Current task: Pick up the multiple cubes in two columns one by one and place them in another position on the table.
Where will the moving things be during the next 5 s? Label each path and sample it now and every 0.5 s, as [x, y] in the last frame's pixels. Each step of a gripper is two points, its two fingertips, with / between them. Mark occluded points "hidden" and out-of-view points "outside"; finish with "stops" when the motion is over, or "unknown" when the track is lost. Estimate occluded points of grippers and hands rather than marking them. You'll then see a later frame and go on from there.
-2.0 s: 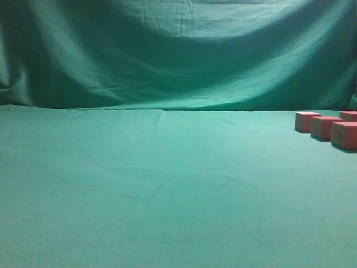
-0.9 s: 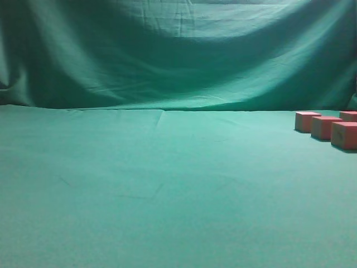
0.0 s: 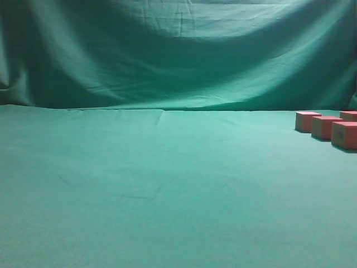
pink cube: hidden hidden hidden hidden hidden hidden hidden [319, 65] [244, 96] [215, 121] [217, 128]
black gripper: outside outside outside outside outside outside outside [305, 72]/[330, 69] [234, 102]/[253, 99] [206, 127]/[223, 123] [208, 134]/[225, 129]

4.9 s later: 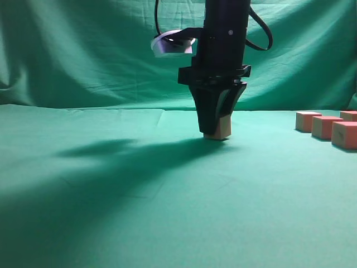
black gripper: [208, 133]/[225, 129] [206, 134]/[224, 129] [188, 102]/[220, 97] [178, 52]/[217, 51] outside outside outside outside outside outside [205, 23]/[234, 25]

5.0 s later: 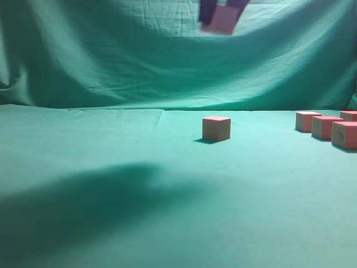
pink cube: [220, 20] [185, 71] [179, 99] [183, 112] [184, 114] [184, 114] [183, 118] [183, 123] stops
black gripper: [205, 23]/[234, 25] [171, 75]/[198, 77] [165, 103]/[190, 104] [171, 117]/[195, 117] [171, 118]/[196, 119] [171, 118]/[196, 119] [171, 123]/[196, 123] [171, 128]/[195, 128] [171, 131]/[196, 132] [171, 133]/[197, 134] [171, 134]/[197, 134]

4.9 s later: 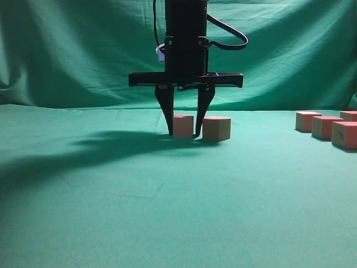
black gripper: [171, 135]/[197, 136] [171, 130]/[197, 130] [167, 117]/[191, 116] outside outside outside outside outside [346, 154]/[356, 146] [303, 131]/[318, 124] [222, 88]/[244, 82]

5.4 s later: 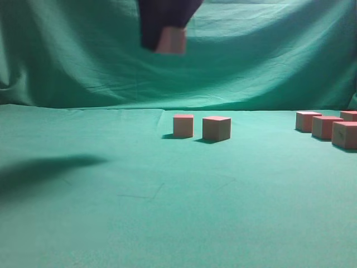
pink cube: [170, 40] [157, 67] [145, 93] [140, 112] [142, 118] [143, 121] [145, 123] [146, 125] stops
black gripper: [150, 49]/[178, 45] [141, 77]/[164, 73] [132, 105]/[150, 101] [129, 124]/[145, 120] [131, 131]/[146, 126] [133, 133]/[148, 128] [135, 135]/[149, 130] [136, 137]/[150, 132] [137, 138]/[152, 133] [134, 139]/[152, 132] [120, 103]/[140, 93]

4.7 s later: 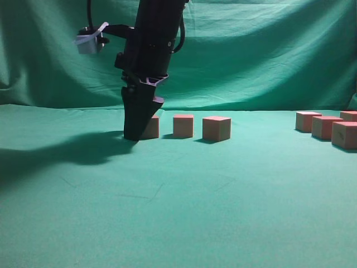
pink cube: hidden hidden hidden hidden hidden hidden hidden [353, 73] [177, 50] [137, 104] [126, 118]
black gripper: [132, 140]/[152, 132] [112, 77]/[132, 66] outside outside outside outside outside [344, 75]/[356, 73] [157, 56]/[196, 62] [120, 109]/[153, 113] [110, 123]/[141, 126]

